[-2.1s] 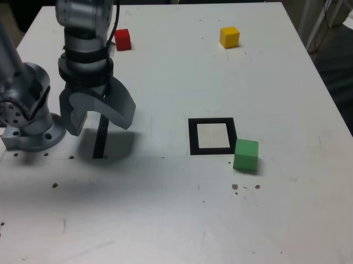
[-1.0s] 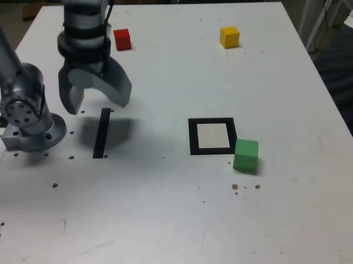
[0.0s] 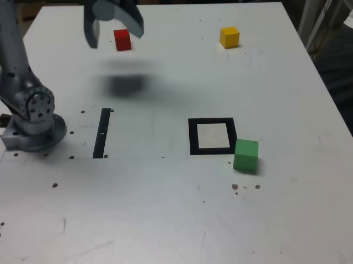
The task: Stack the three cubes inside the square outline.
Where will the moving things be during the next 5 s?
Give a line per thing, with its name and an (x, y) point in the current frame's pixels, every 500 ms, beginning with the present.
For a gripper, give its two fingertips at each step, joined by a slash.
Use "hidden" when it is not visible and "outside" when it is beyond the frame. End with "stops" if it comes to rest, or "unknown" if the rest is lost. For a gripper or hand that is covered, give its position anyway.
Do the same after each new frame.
red cube: (122, 40) (122, 40) (122, 40) (122, 40) (122, 40) (122, 40) (122, 40) (121, 40) (132, 44) (144, 48) (157, 52)
gripper: (141, 49)/(99, 43) (147, 37)/(106, 32) (151, 40)/(111, 33) (147, 34)/(109, 30) (142, 42)/(107, 37) (141, 45)/(111, 40) (130, 44)/(112, 41) (127, 45)/(114, 43) (132, 44)/(118, 41) (150, 41)/(135, 39) (168, 59)/(150, 56)

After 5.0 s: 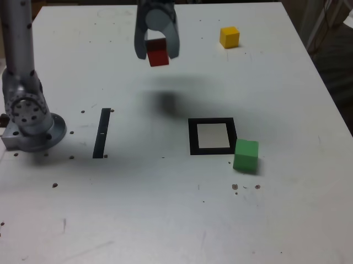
red cube: (157, 52) (175, 76) (192, 100) (205, 117) (211, 125) (215, 131) stops
gripper: (168, 59)/(150, 56) (187, 83)/(168, 80) (205, 110)/(186, 106) (214, 128)/(195, 123) (220, 135)/(201, 130) (244, 140)/(199, 128) (239, 117)/(194, 107) (238, 80)/(195, 72) (238, 54)/(199, 50) (246, 43)/(210, 41) (250, 40)/(217, 41)

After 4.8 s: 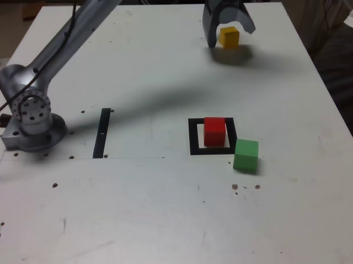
yellow cube: (229, 37) (229, 37) (229, 38) (226, 38) (222, 35) (217, 37) (209, 50) (202, 63) (203, 79) (210, 97) (215, 109)
gripper: (249, 41)/(214, 41) (249, 43)/(219, 45) (229, 42)/(219, 43) (229, 43)/(220, 43) (228, 41)/(218, 41) (219, 42)/(208, 41) (208, 48)/(196, 48) (204, 68)/(190, 67) (209, 90)/(194, 89) (217, 109)/(202, 108) (221, 119)/(207, 117)

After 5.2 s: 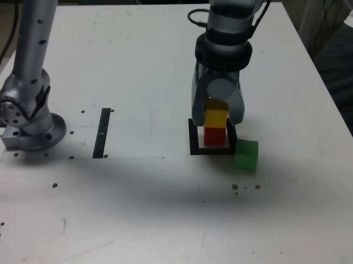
gripper: (221, 122)/(207, 120) (238, 126)/(205, 123) (250, 127)/(202, 122) (247, 111)/(196, 109) (255, 94)/(200, 93) (276, 111)/(216, 107) (276, 139)/(218, 130) (273, 157)/(218, 145) (271, 174)/(220, 161) (269, 181)/(226, 169) (242, 171)/(228, 167)

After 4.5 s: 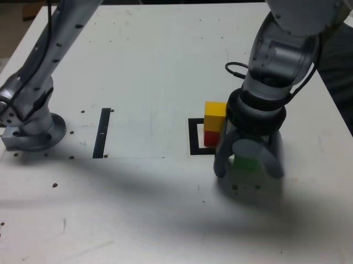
green cube: (246, 155) (246, 153) (246, 150) (246, 148) (233, 127) (220, 106) (214, 95) (217, 98) stops
gripper: (269, 181)/(226, 169) (242, 171)/(228, 167) (243, 170)/(230, 166) (249, 165)/(235, 161) (243, 131)/(228, 127) (219, 111)/(204, 108) (217, 107)/(201, 104) (221, 113)/(206, 110) (252, 124)/(201, 112) (246, 105)/(193, 96) (200, 94)/(148, 87)

